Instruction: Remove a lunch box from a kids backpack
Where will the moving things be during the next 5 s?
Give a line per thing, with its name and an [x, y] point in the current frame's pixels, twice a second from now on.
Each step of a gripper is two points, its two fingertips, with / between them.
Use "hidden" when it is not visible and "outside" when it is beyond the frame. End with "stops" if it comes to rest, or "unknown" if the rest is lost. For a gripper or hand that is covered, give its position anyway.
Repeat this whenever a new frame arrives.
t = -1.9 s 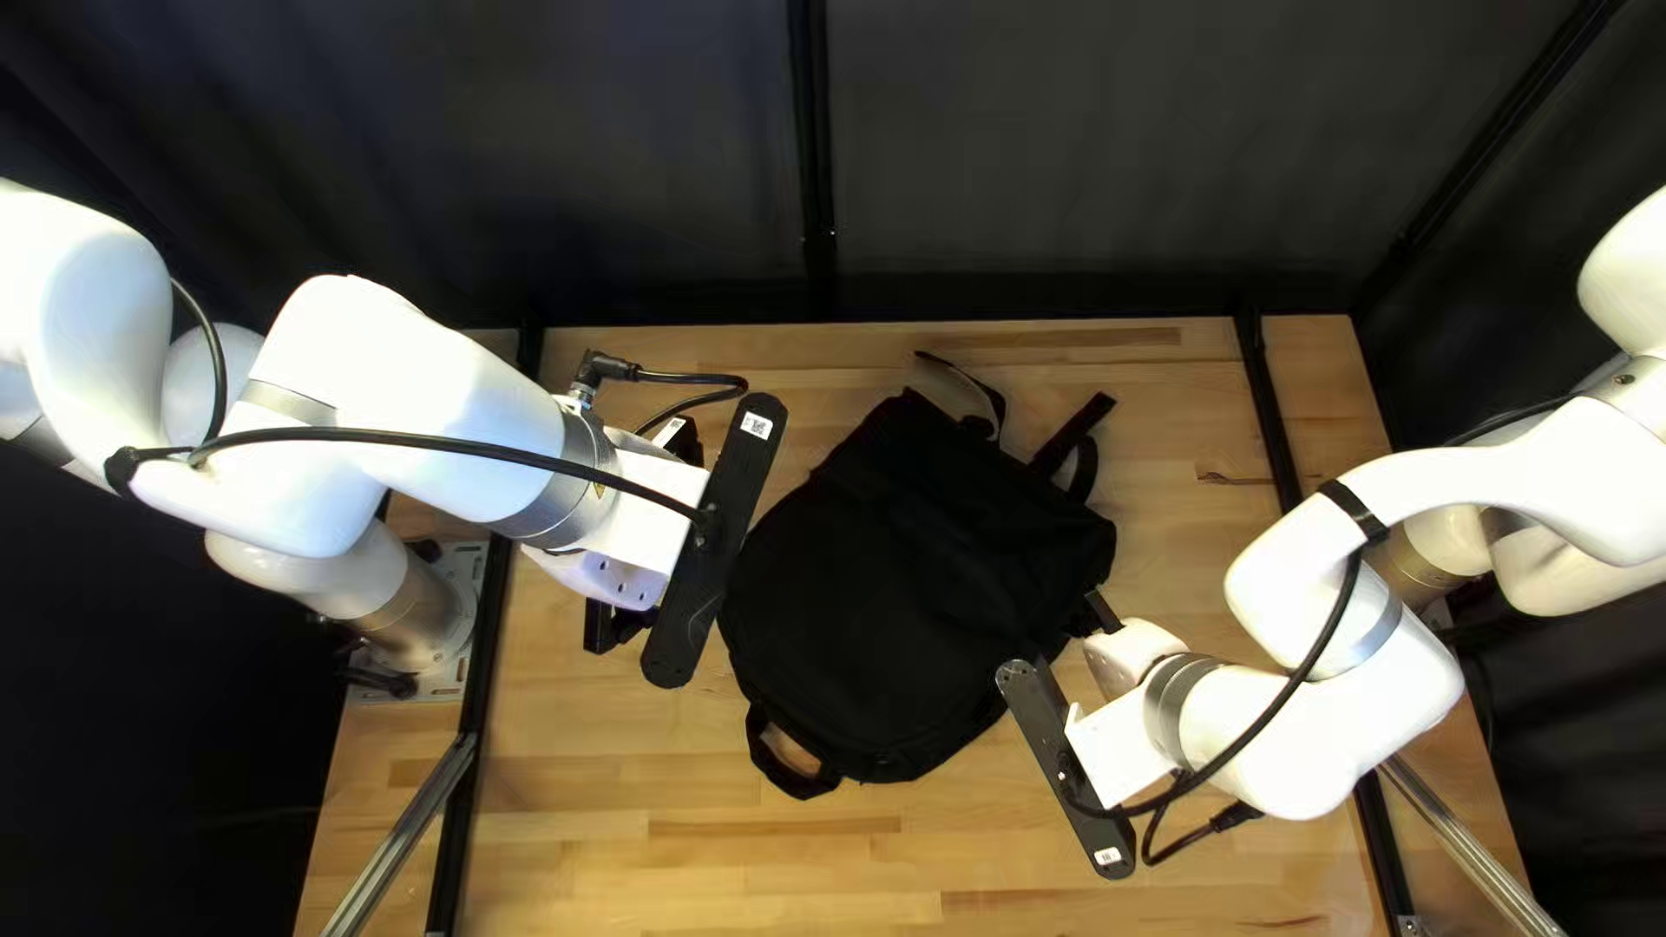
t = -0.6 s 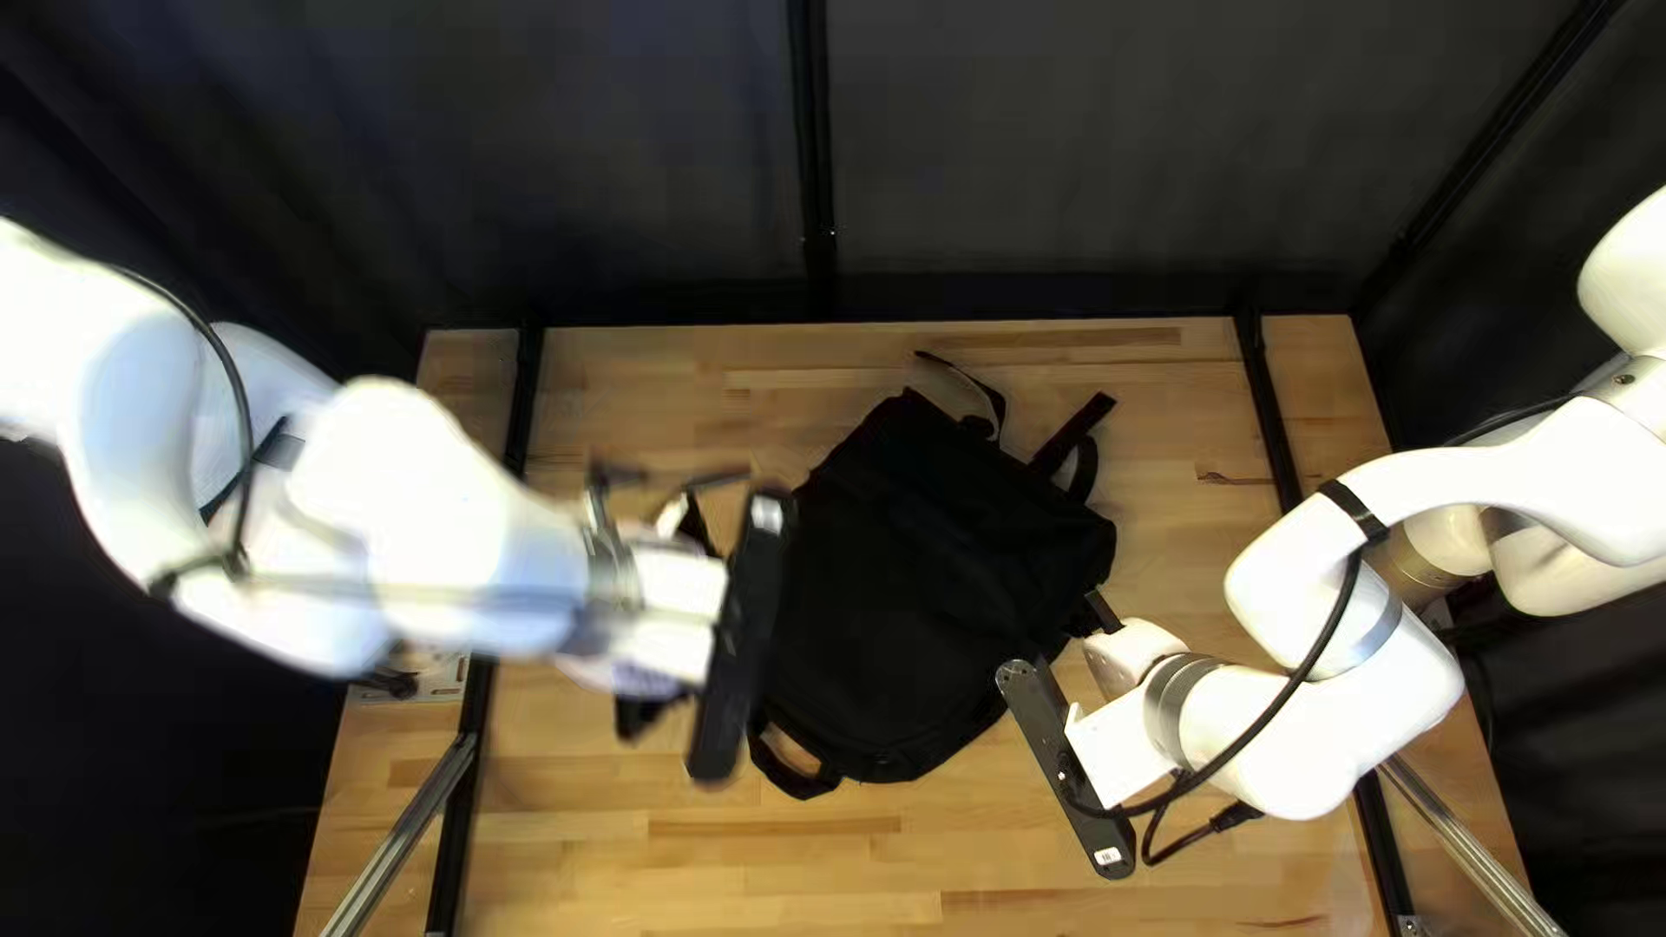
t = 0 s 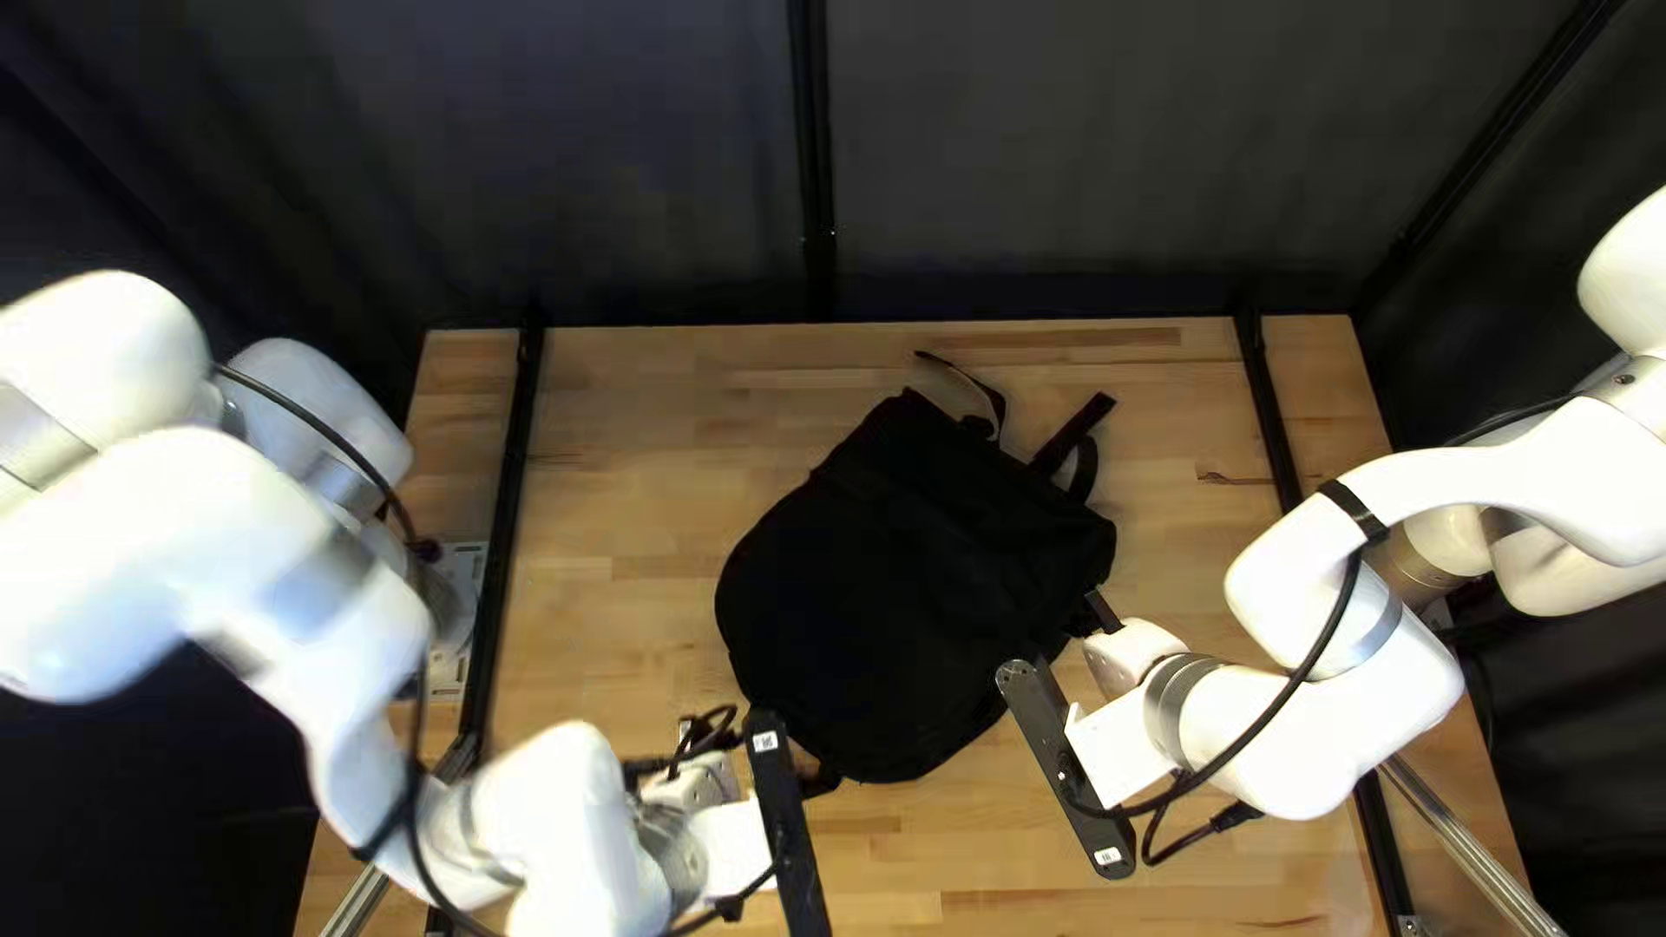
robot's left gripper: [730, 741]/[753, 837] [743, 764]/[781, 852] [781, 789]/[824, 875] [810, 739]/[856, 817] [878, 768]/[881, 773] [857, 772]/[857, 772] [828, 765]/[828, 765] [801, 740]/[801, 740] [789, 732]/[789, 732] stops
robot's right gripper: [1121, 710]/[1073, 624] [1121, 710]/[1073, 624] [1121, 710]/[1073, 624] [1121, 710]/[1073, 624] [1121, 710]/[1073, 624] [1121, 710]/[1073, 624] [1121, 710]/[1073, 624] [1112, 724]/[1057, 643] [1082, 742]/[1019, 669] [1076, 740]/[1014, 671] [1024, 721]/[971, 662]

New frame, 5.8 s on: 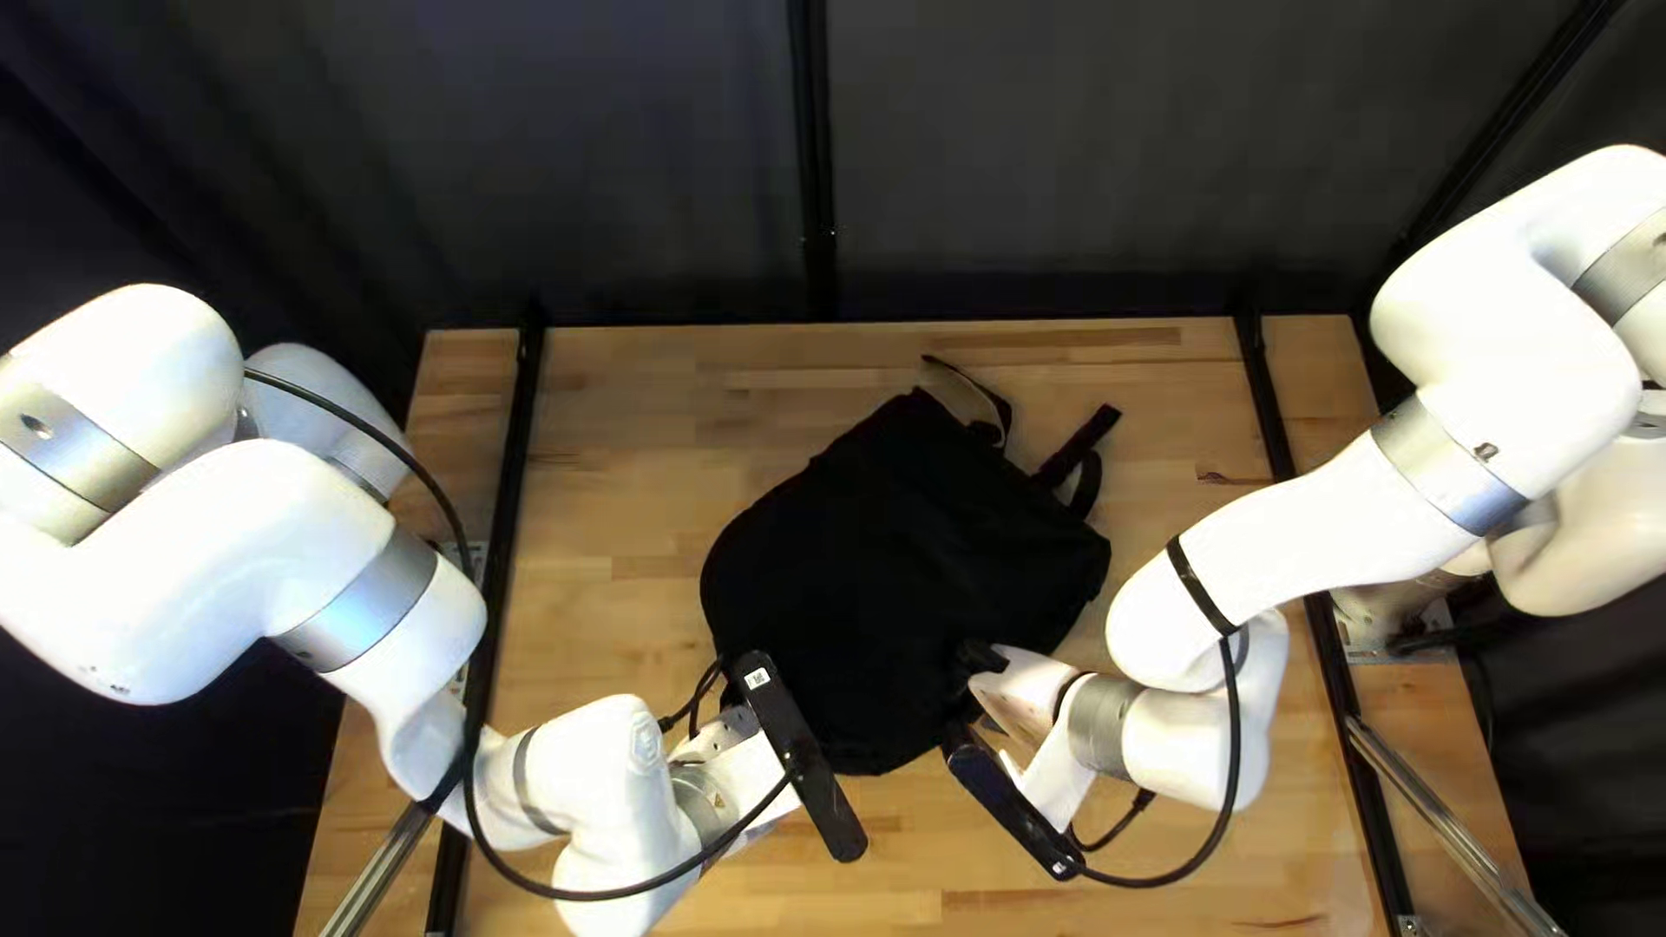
black backpack: [901, 583] [901, 583] [924, 596] [932, 601] [939, 605] [946, 609] [950, 609] [956, 609] [962, 608] stops
robot's left gripper: [781, 731]/[781, 731] [781, 732]/[781, 732] [775, 726]/[775, 726] [769, 701]/[769, 701] [743, 668]/[743, 668] [731, 631]/[731, 631] [728, 595]/[728, 595] [738, 575]/[738, 575] [741, 557]/[741, 557] [750, 548]/[750, 548] [751, 582]/[751, 582]
robot's right gripper: [978, 705]/[942, 667] [945, 676]/[945, 676] [979, 683]/[979, 683] [989, 694]/[989, 694] [995, 701]/[995, 701] [996, 704]/[996, 704] [993, 706]/[993, 706] [988, 708]/[988, 708] [992, 706]/[992, 706] [1040, 723]/[981, 669] [999, 781]/[943, 714]

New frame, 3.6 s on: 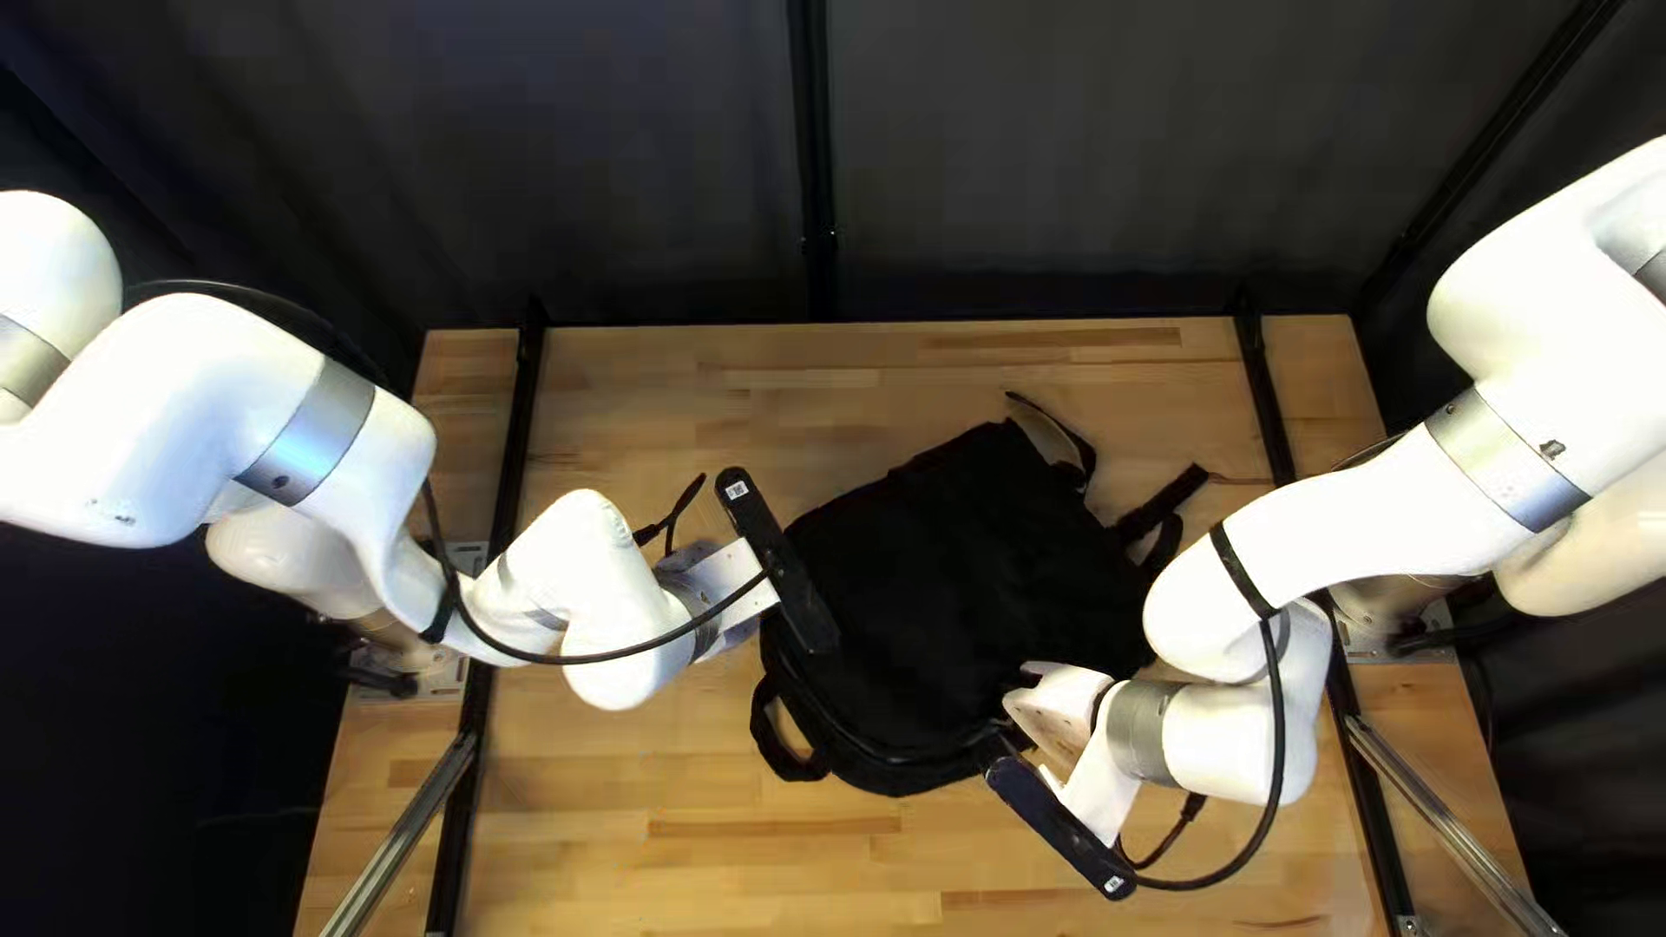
black backpack: [958, 609] [963, 608] [968, 607] [973, 606] [969, 624] [964, 642] [962, 654] stops
robot's left gripper: [738, 572]/[738, 572] [744, 552]/[744, 552] [750, 553]/[750, 553] [744, 589]/[744, 589] [728, 648]/[728, 648] [724, 722]/[724, 722] [719, 725]/[719, 725] [721, 720]/[721, 720] [728, 667]/[728, 667] [747, 616]/[747, 616] [770, 578]/[770, 578]
robot's right gripper: [989, 708]/[989, 708] [992, 705]/[992, 705] [1045, 725]/[986, 668] [986, 800]/[932, 731] [1006, 812]/[960, 742] [997, 839]/[951, 767] [968, 839]/[945, 806] [960, 813]/[960, 813] [976, 815]/[976, 815] stops

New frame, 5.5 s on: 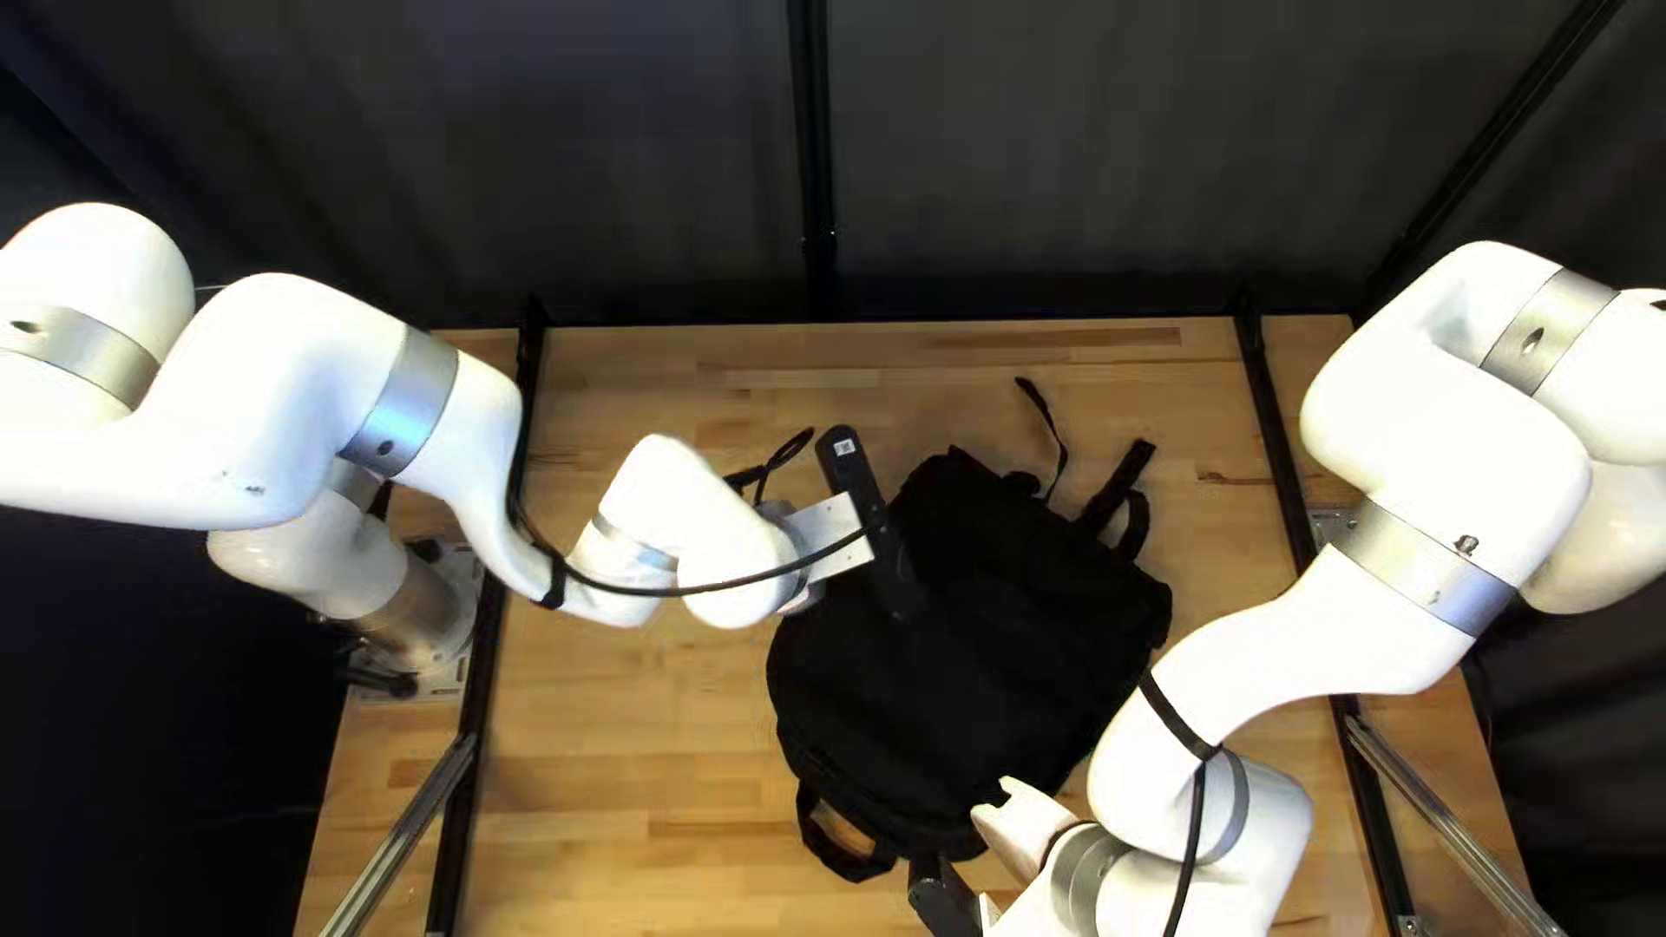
black backpack: [971, 656] [991, 653] [992, 653] [989, 631] [987, 608] stops
robot's left gripper: [798, 546]/[798, 546] [802, 482]/[829, 549] [768, 502]/[800, 586] [694, 612]/[726, 702] [666, 702]/[696, 797] [636, 724]/[660, 824] [640, 722]/[659, 822] [636, 726]/[653, 826] [654, 718]/[668, 818] [690, 704]/[699, 803] [729, 702]/[733, 801]
robot's right gripper: [977, 816]/[977, 816] [978, 815]/[978, 815] [980, 813]/[980, 813] [983, 776]/[983, 776] [1021, 772]/[961, 703] [1012, 782]/[955, 709] [936, 753]/[936, 753] [940, 734]/[940, 734] [944, 678]/[944, 678] [967, 586]/[967, 586] [989, 551]/[989, 551]

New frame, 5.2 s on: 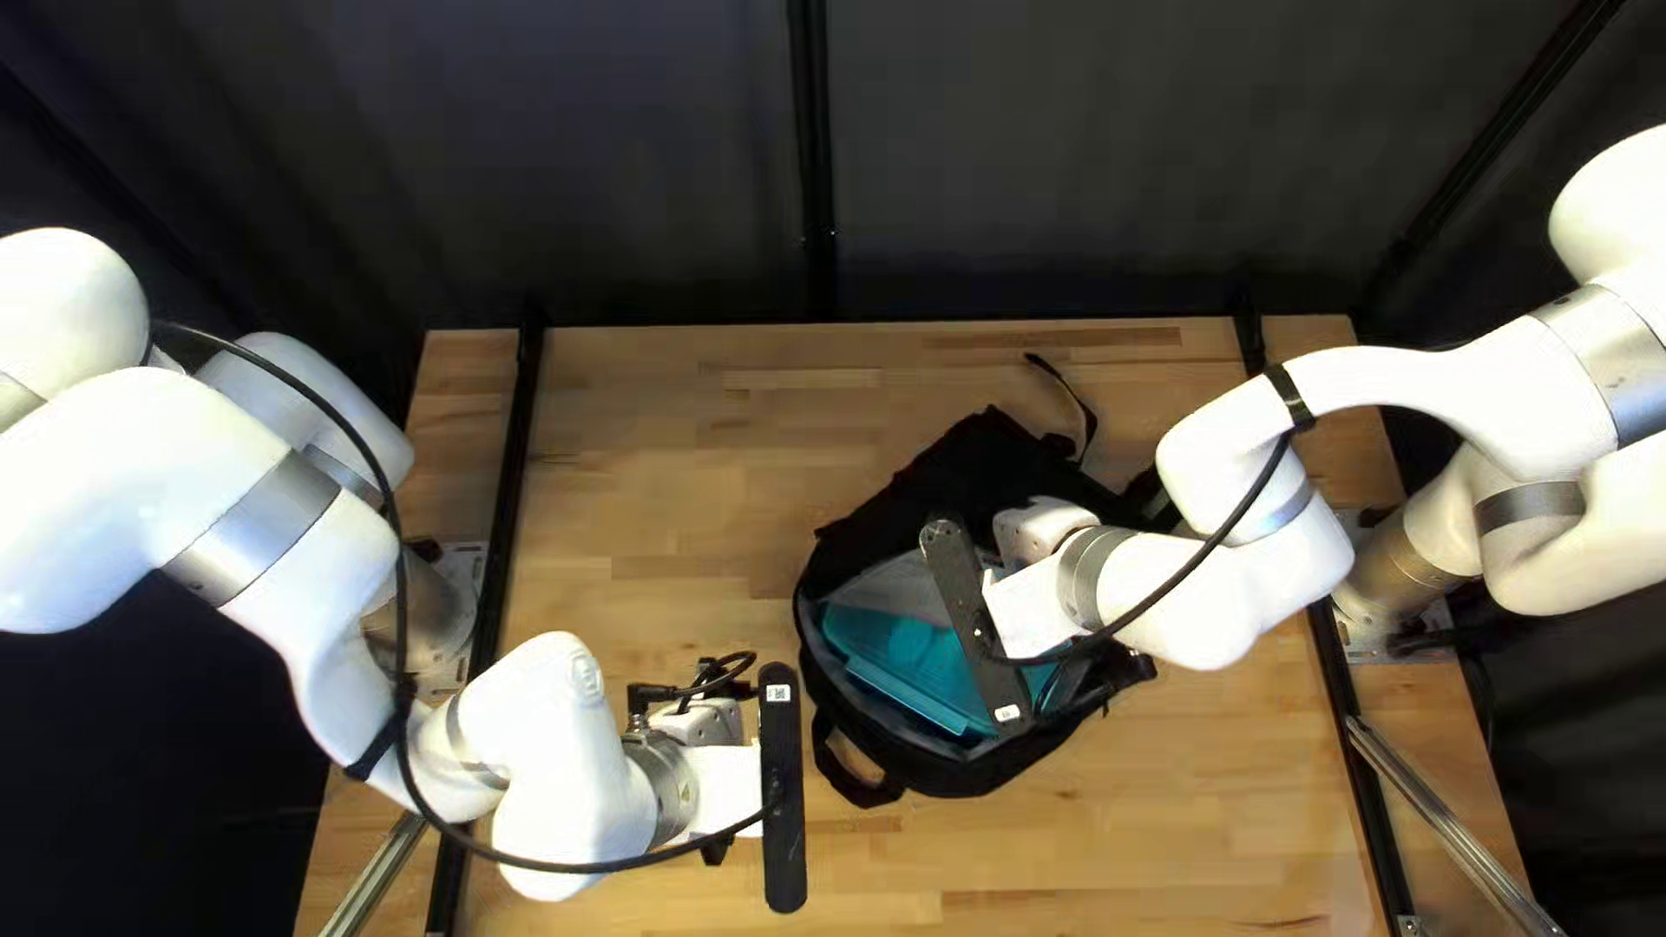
robot's left gripper: [745, 691]/[748, 790] [800, 642]/[802, 736] [827, 624]/[837, 711] [852, 602]/[861, 687] [862, 628]/[870, 713] [863, 637]/[870, 721] [865, 646]/[872, 728] [845, 653]/[853, 735] [867, 626]/[873, 707] [876, 638]/[879, 691] [884, 673]/[884, 673]

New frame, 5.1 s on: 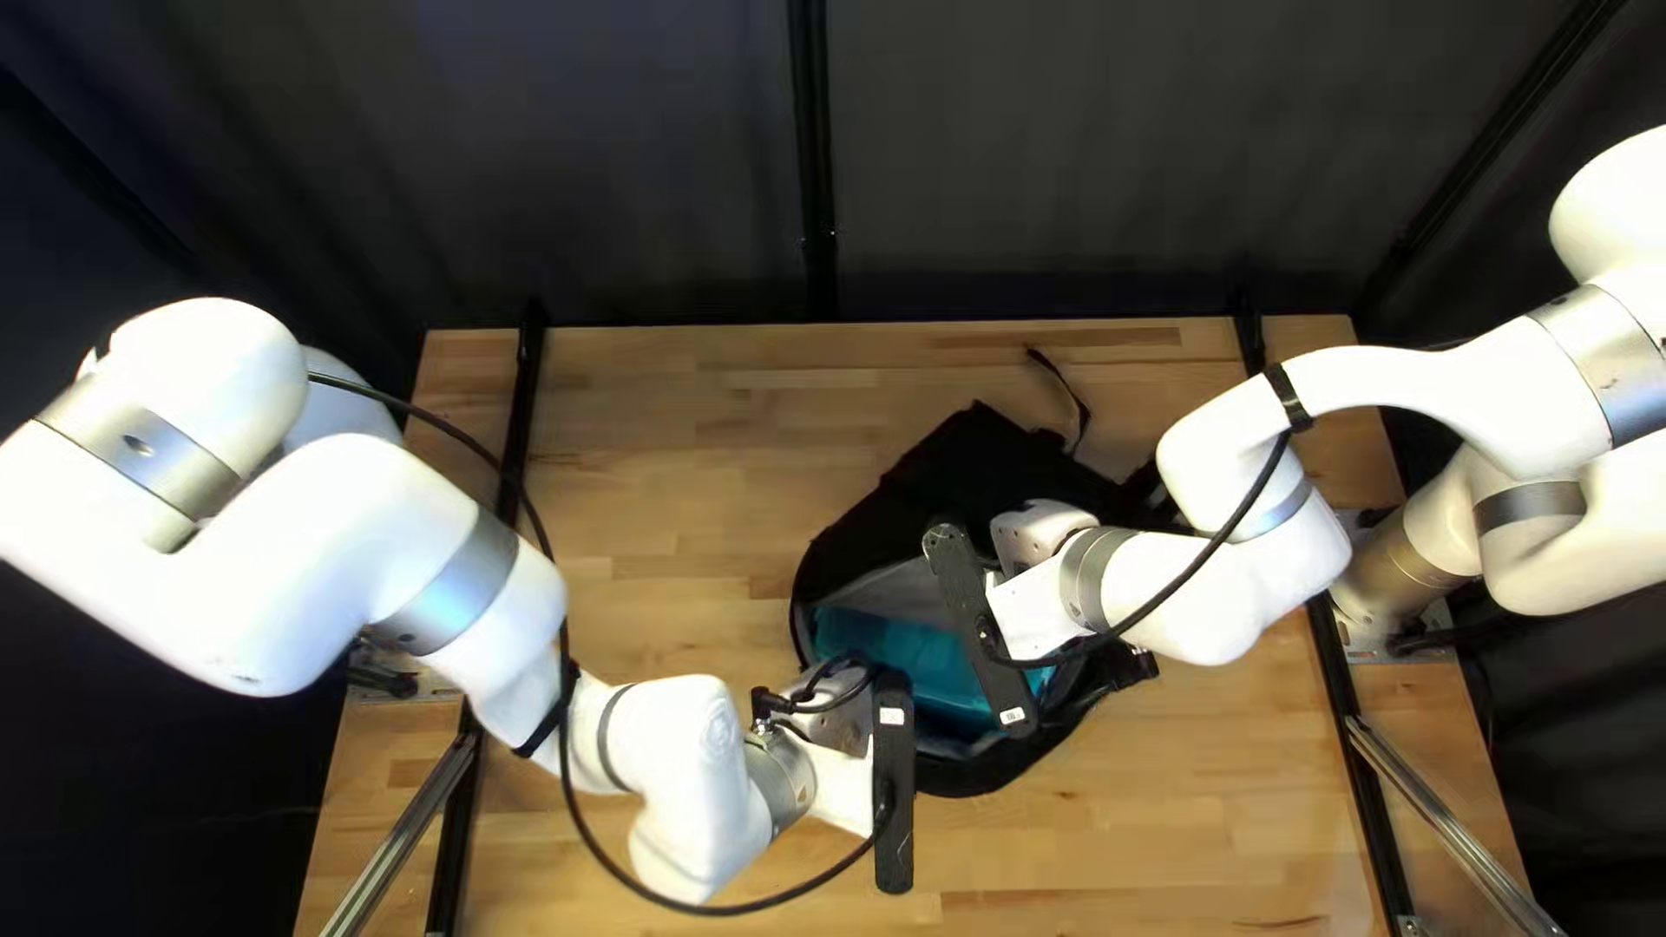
teal lunch box: [934, 661] [929, 674] [920, 686] [896, 700] [861, 700] [811, 687] [712, 635] [643, 510] [666, 462] [672, 471] [664, 513]
robot's left gripper: [884, 676]/[884, 676] [888, 669]/[888, 669] [870, 673]/[870, 673] [834, 692]/[834, 692] [789, 708]/[789, 708] [737, 711]/[737, 711] [645, 664]/[645, 664] [592, 535]/[592, 535] [635, 478]/[635, 478] [641, 502]/[641, 502] [643, 572]/[646, 579]
robot's right gripper: [987, 550]/[987, 550] [991, 546]/[991, 546] [995, 541]/[995, 541] [1000, 540]/[1000, 540] [1004, 540]/[1004, 540] [1022, 536]/[1022, 536] [1038, 537]/[1038, 537] stops

